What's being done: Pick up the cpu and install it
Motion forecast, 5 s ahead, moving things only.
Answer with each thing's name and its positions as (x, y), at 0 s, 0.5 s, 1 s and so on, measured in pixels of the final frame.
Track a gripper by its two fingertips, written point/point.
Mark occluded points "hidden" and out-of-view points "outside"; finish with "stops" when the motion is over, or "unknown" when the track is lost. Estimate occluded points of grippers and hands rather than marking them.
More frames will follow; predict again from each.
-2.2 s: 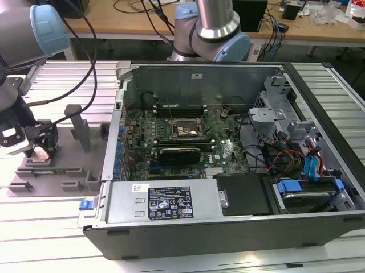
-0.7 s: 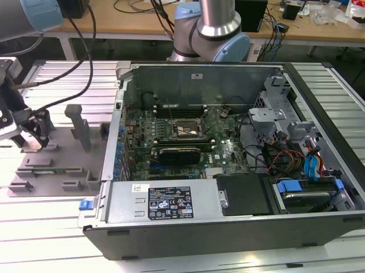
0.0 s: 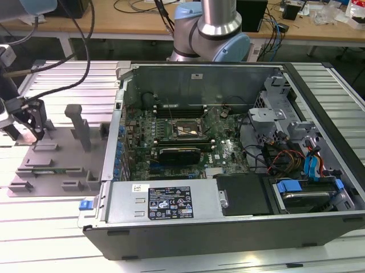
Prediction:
square silver CPU: (26, 138) (21, 131) (16, 124) (11, 117) (6, 109) (2, 100) (0, 95) (1, 94) (1, 92) (2, 91) (6, 91)
gripper: (43, 139)/(22, 140) (38, 132)/(17, 133) (34, 127)/(12, 127) (31, 121)/(8, 122) (25, 113)/(1, 114) (20, 106)/outside (13, 96)/outside (14, 96)/outside (19, 96)/outside (22, 96)/outside (25, 96)/outside

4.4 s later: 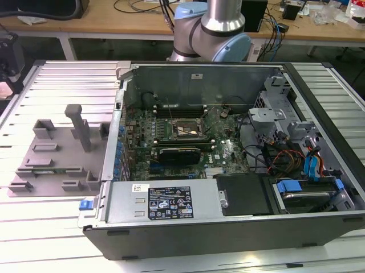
square silver CPU: (2, 91) (5, 91) (8, 91) (12, 91) (16, 91) (20, 91) (28, 91) (35, 91) (46, 91) (57, 91) (68, 91)
gripper: (21, 96)/outside (24, 96)/outside (27, 96)/(2, 97) (31, 96)/(6, 97) (36, 96)/(11, 97) (41, 96)/(16, 97) (47, 96)/(22, 96) (55, 95)/(30, 96) (64, 95)/(40, 96) (74, 95)/(49, 96) (84, 95)/(60, 96)

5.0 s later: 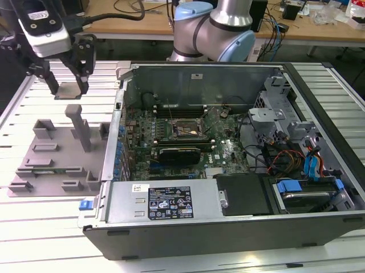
square silver CPU: (68, 91) (79, 91) (89, 91) (97, 91) (107, 90) (119, 90) (130, 90) (141, 90) (152, 90) (163, 90) (174, 90)
gripper: (84, 95)/(60, 96) (94, 95)/(70, 96) (105, 95)/(81, 96) (112, 95)/(88, 96) (122, 95)/(98, 95) (134, 95)/(110, 95) (143, 94)/(119, 95) (154, 94)/(130, 95) (164, 94)/(140, 95) (174, 94)/(151, 95) (186, 94)/(163, 95)

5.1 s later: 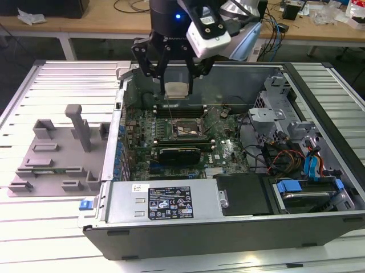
square silver CPU: (176, 90) (186, 90) (193, 91) (194, 92) (196, 92) (197, 93) (197, 95) (197, 97) stops
gripper: (188, 94)/(165, 95) (198, 94)/(175, 95) (206, 94)/(184, 94) (208, 94)/(185, 94) (208, 94)/(186, 95) (208, 96)/(186, 97) (208, 98)/(186, 99) (207, 100)/(186, 101) (206, 99)/(185, 100) stops

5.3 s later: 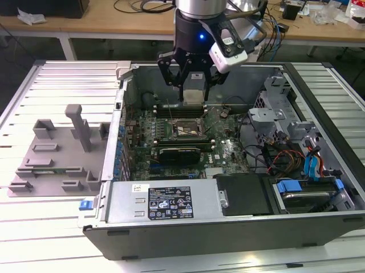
gripper: (203, 100)/(182, 101) (201, 99)/(180, 100) (199, 100)/(179, 101) (198, 100)/(178, 101) stops

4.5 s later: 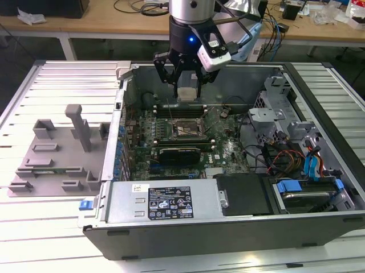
gripper: (196, 97)/(177, 97) (197, 98)/(178, 96) (197, 99)/(178, 96) (197, 100)/(179, 96) (196, 101)/(179, 96) (196, 102)/(179, 95) (196, 102)/(180, 95) (195, 103)/(180, 95) (195, 104)/(181, 95) stops

